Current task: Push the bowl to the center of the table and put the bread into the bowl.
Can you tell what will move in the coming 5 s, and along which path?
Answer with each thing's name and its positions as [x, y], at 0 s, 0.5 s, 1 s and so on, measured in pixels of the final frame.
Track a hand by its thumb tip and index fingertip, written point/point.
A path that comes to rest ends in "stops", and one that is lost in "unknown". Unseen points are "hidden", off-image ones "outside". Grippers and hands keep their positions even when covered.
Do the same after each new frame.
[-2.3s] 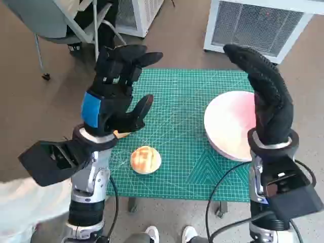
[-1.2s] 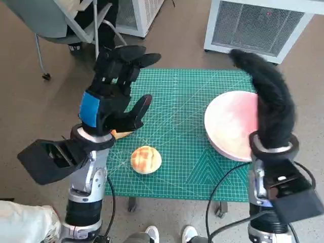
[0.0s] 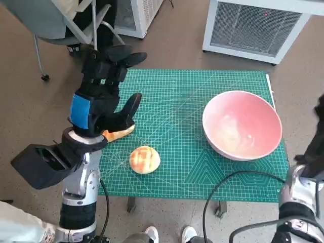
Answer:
pink bowl: [242, 125] [241, 125] [232, 124] [215, 121] [200, 119] [194, 118] stops
oblong bread loaf: [116, 128] [116, 128] [116, 128] [116, 128] [116, 128] [116, 128] [116, 128] [116, 128] [116, 128] [116, 128] [118, 113]
hand on the left: [139, 95]/[145, 55] [136, 95]/[142, 56] [130, 95]/[135, 56] [124, 97]/[127, 57] [120, 100]/[122, 57] [118, 107]/[113, 66] [113, 118]/[112, 78] [111, 128]/[117, 91] [116, 132]/[123, 100] [121, 136]/[129, 109] [120, 124]/[132, 95]
hand on the right: [323, 106]/[322, 97] [315, 114]/[298, 104] [292, 109]/[273, 102] [273, 100]/[254, 95] [259, 89]/[240, 86] [259, 77]/[239, 74] [281, 58]/[256, 45] [284, 61]/[250, 37] [275, 67]/[241, 42] [265, 71]/[233, 49] [266, 73]/[235, 50]

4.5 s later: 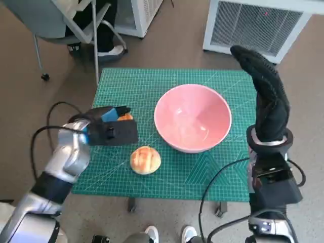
oblong bread loaf: [116, 128] [118, 113] [120, 98] [135, 80] [162, 75] [179, 94] [197, 113] [197, 126] [192, 130] [198, 125] [197, 126]
hand on the left: [121, 136]/[129, 109] [120, 124]/[132, 95] [118, 112]/[134, 80] [133, 98]/[151, 62] [158, 92]/[178, 53] [165, 104]/[190, 67] [171, 117]/[201, 81] [149, 129]/[179, 93] [123, 148]/[148, 113] [119, 166]/[142, 135] [129, 174]/[152, 146]
hand on the right: [265, 71]/[233, 49] [266, 73]/[235, 50] [267, 74]/[236, 51] [268, 75]/[236, 52] [268, 77]/[237, 53] [271, 78]/[240, 55] [274, 80]/[243, 57] [275, 83]/[244, 60] [275, 85]/[245, 62] [275, 86]/[245, 63] [276, 87]/[244, 64]

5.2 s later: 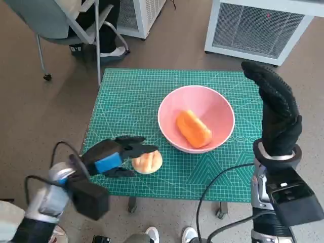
oblong bread loaf: [194, 129] [198, 123] [196, 124] stops
round bread bun: [145, 160] [149, 158] [147, 154] [127, 152] [119, 133] [156, 100] [196, 102] [189, 112] [182, 123] [179, 127] [179, 127]
hand on the left: [134, 174]/[157, 148] [146, 170]/[170, 145] [145, 165]/[163, 151] [128, 162]/[142, 151] [120, 145]/[134, 131] [153, 118]/[170, 106] [192, 116]/[209, 110] [190, 118]/[211, 99] [188, 120]/[214, 87] [180, 111]/[202, 69] [170, 96]/[182, 47]
hand on the right: [276, 87]/[244, 65] [276, 88]/[244, 65] [276, 89]/[244, 67] [275, 90]/[244, 68] [274, 90]/[244, 67] [273, 89]/[242, 66] [270, 88]/[240, 65] [277, 88]/[247, 65] [284, 88]/[254, 65] [290, 82]/[259, 58] [296, 71]/[264, 47]

